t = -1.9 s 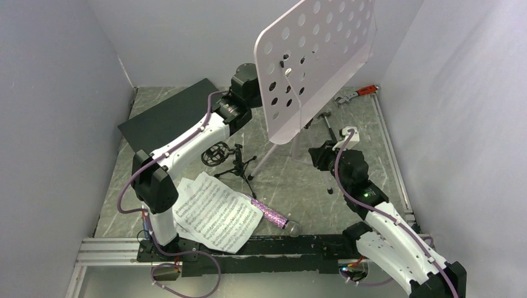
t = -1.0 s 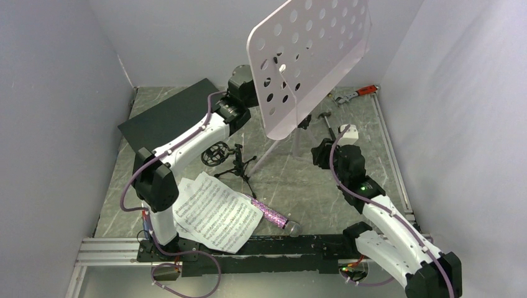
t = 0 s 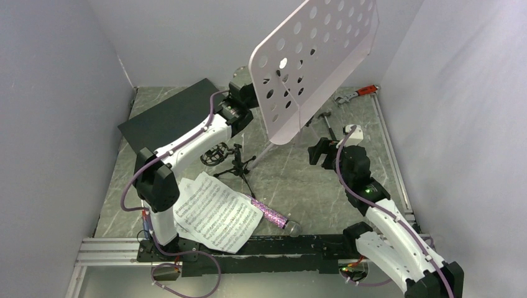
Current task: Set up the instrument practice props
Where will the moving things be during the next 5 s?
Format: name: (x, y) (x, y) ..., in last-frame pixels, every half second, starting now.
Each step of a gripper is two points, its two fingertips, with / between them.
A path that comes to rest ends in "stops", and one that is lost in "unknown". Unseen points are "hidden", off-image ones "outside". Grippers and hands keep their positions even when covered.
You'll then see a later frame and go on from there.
pink perforated music stand: (311, 72) (323, 70) stops
robot's left gripper: (317, 87)/(318, 91) (323, 85)/(324, 89) (323, 83)/(325, 86) (322, 80)/(325, 85) (315, 63)/(326, 82) (297, 74)/(311, 97) (270, 82)/(287, 101) (241, 107)/(260, 119) (233, 132)/(252, 139) (252, 128)/(267, 141) (267, 114)/(280, 133)
robot's right gripper: (310, 148)/(331, 149) (310, 148)/(332, 149) (310, 148)/(333, 150) (311, 150)/(334, 152) (311, 151)/(334, 153) (311, 151)/(334, 153) (311, 152)/(334, 153) (309, 151)/(330, 149) (309, 150)/(328, 138) (313, 144)/(329, 124) (312, 120)/(329, 104)

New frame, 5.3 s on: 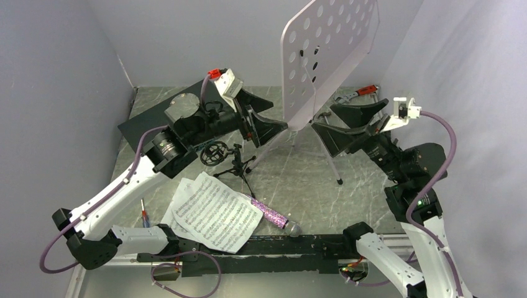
robot's left gripper: (273, 104)/(287, 124) (271, 97)/(287, 112) (247, 90)/(269, 102) (233, 85)/(258, 96) (226, 78)/(253, 90) (219, 73)/(246, 84) (218, 70)/(246, 81) (212, 74)/(241, 86) (211, 89)/(238, 102) (236, 94)/(259, 108) (231, 81)/(256, 93)
robot's right gripper: (313, 121)/(331, 104) (316, 124)/(333, 106) (316, 125)/(333, 108) (314, 128)/(332, 113) (308, 131)/(326, 118) (305, 132)/(322, 121) (302, 133)/(320, 122) stops

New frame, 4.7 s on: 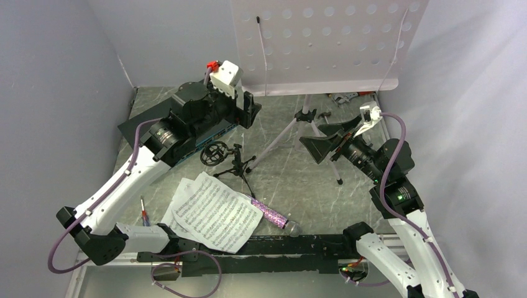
robot's left gripper: (237, 91)/(260, 105) (229, 81)/(255, 92) (223, 98)/(248, 109) (223, 134)/(245, 142) (218, 149)/(239, 153) (220, 148)/(240, 151) (217, 151)/(238, 154) (217, 152)/(238, 154) (217, 154)/(238, 156) (214, 153)/(235, 156) (213, 154)/(234, 159)
robot's right gripper: (301, 136)/(318, 125) (301, 136)/(318, 126) (299, 140)/(316, 129) (293, 156)/(309, 148) (287, 170)/(301, 164) (270, 190)/(281, 183) (261, 201)/(271, 195) (255, 210)/(261, 206) (250, 213)/(253, 210) (251, 211)/(251, 211) (248, 195)/(248, 195)

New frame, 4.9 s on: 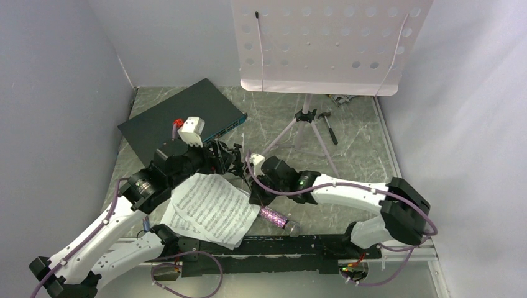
sheet music page: (216, 208) (221, 204) (222, 200) (225, 209) (224, 209) (221, 205) (220, 200) (232, 193) (243, 175) (252, 165) (257, 161)
robot's left gripper: (213, 153)/(234, 156) (216, 156)/(234, 170) (229, 160)/(240, 182) (236, 168)/(240, 194) (245, 186)/(243, 205) (244, 195)/(244, 200) (243, 195)/(243, 195) (248, 182)/(248, 182) (247, 160)/(247, 160) (245, 150)/(245, 150) (246, 151)/(249, 158)
robot's right gripper: (250, 202)/(250, 202) (253, 192)/(253, 192) (259, 192)/(259, 192) (260, 205)/(260, 205) (257, 204)/(257, 203) (261, 201)/(261, 201) (256, 195)/(258, 185) (268, 182)/(283, 159) (277, 165)/(295, 151) (272, 173)/(278, 160) (276, 164)/(276, 164)

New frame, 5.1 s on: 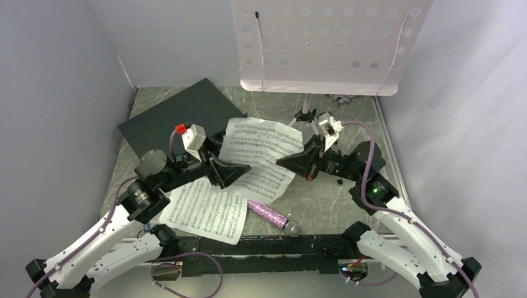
sheet music page: (259, 160) (255, 174) (257, 176) (254, 170) (252, 159) (254, 158) (255, 154) (261, 142) (269, 126) (285, 94) (320, 65)
robot's left gripper: (243, 151)/(250, 166) (237, 161)/(244, 177) (245, 172)/(247, 179) (244, 172)/(244, 172) (243, 162)/(243, 162) (245, 162)/(245, 162) (243, 157)/(245, 165) (237, 149)/(247, 173) (236, 141)/(250, 163) (240, 118)/(255, 142) (247, 98)/(263, 117)
robot's right gripper: (277, 160)/(277, 160) (274, 170)/(274, 170) (275, 172)/(275, 172) (274, 175)/(276, 157) (272, 171)/(273, 154) (270, 169)/(269, 156) (270, 162)/(270, 162) (274, 152)/(274, 151) (283, 138)/(283, 138) (296, 109)/(296, 109) (327, 85)/(327, 85)

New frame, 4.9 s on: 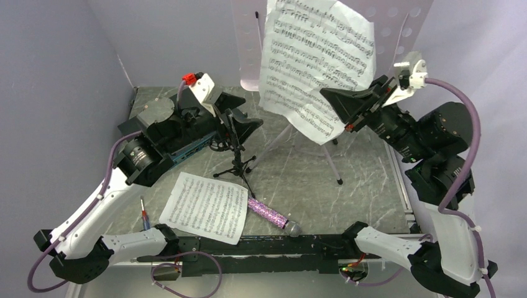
sheet music page: (316, 66) (342, 56) (336, 48) (328, 46) (319, 42) (313, 37) (313, 34) (313, 32) (308, 30) (298, 30) (281, 32)
robot's left gripper: (246, 100)/(262, 120) (256, 75)/(270, 88) (244, 60)/(259, 69) (256, 62)/(267, 73) (262, 61)/(270, 69) (265, 55)/(271, 62) (268, 54)/(269, 56) (266, 58)/(266, 58) stops
robot's right gripper: (323, 87)/(323, 87) (349, 72)/(350, 71) (341, 68)/(341, 67) (335, 66)/(335, 66) (322, 58)/(322, 58) (320, 53)/(320, 53) (319, 47)/(319, 47) (324, 42)/(324, 42) (331, 42)/(331, 42) (316, 37)/(316, 37) (296, 41)/(296, 41)

